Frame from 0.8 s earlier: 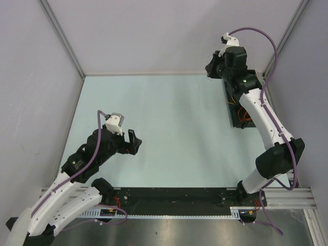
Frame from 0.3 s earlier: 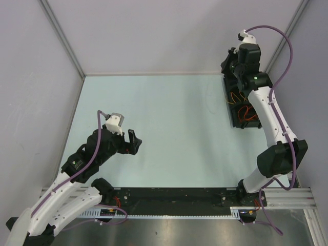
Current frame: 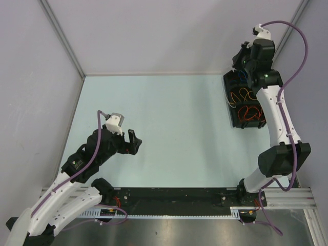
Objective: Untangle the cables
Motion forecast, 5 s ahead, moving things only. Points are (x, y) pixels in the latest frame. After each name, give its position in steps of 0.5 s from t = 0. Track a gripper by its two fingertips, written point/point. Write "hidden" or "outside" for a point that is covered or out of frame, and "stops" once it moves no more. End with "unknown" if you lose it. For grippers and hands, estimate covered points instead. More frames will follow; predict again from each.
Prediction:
thin white cable: (228, 87) (242, 73) (251, 61) (247, 74) (246, 80) (247, 85) (246, 87) (244, 87) (245, 87) (246, 88) (247, 89)
robot's right gripper: (235, 58)/(235, 58) (258, 48)/(258, 48) (266, 36)/(266, 36) (262, 66)/(262, 66) (261, 72)/(261, 72) (265, 82)/(265, 82) (263, 88)/(263, 88) (253, 88)/(253, 88) (251, 98)/(251, 98) (252, 98)/(256, 101) (254, 70)/(264, 78)

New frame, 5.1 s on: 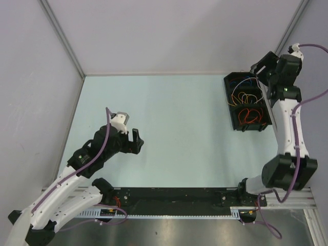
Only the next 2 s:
robot's right gripper: (252, 67)/(264, 76) (212, 100)/(227, 105) (206, 117)/(220, 119) stops

